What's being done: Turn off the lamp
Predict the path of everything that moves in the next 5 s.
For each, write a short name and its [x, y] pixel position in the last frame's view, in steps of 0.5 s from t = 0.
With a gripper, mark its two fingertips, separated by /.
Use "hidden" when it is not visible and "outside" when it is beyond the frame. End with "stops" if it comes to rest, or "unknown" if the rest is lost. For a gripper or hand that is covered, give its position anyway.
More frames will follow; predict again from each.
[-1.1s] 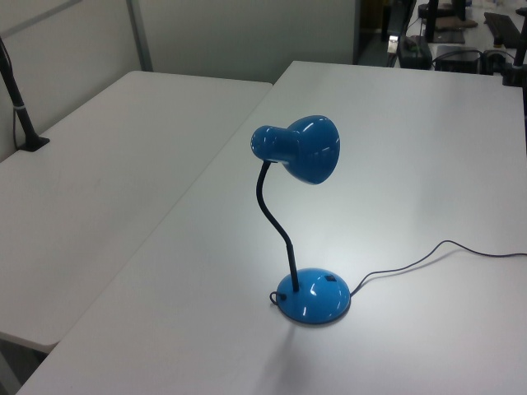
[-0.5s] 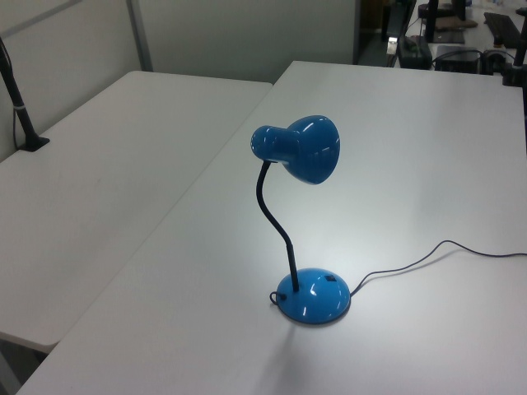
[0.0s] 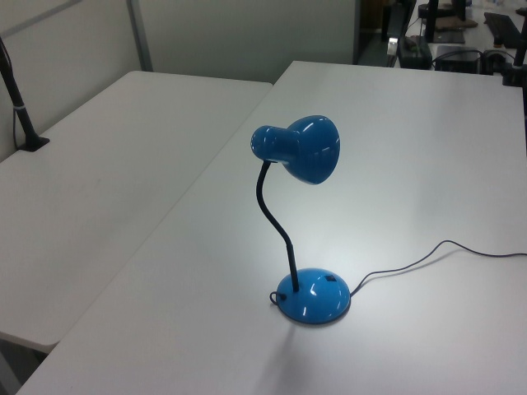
gripper: [398, 44]/[392, 56] [406, 57]/[415, 68] [406, 93]/[416, 105] [396, 169]/[396, 171] [359, 230]/[359, 230] [340, 259]/[340, 259] [335, 271]/[335, 271] [334, 277]/[334, 277] [334, 278]/[334, 278] [363, 263]/[363, 263] [392, 185]/[386, 192]

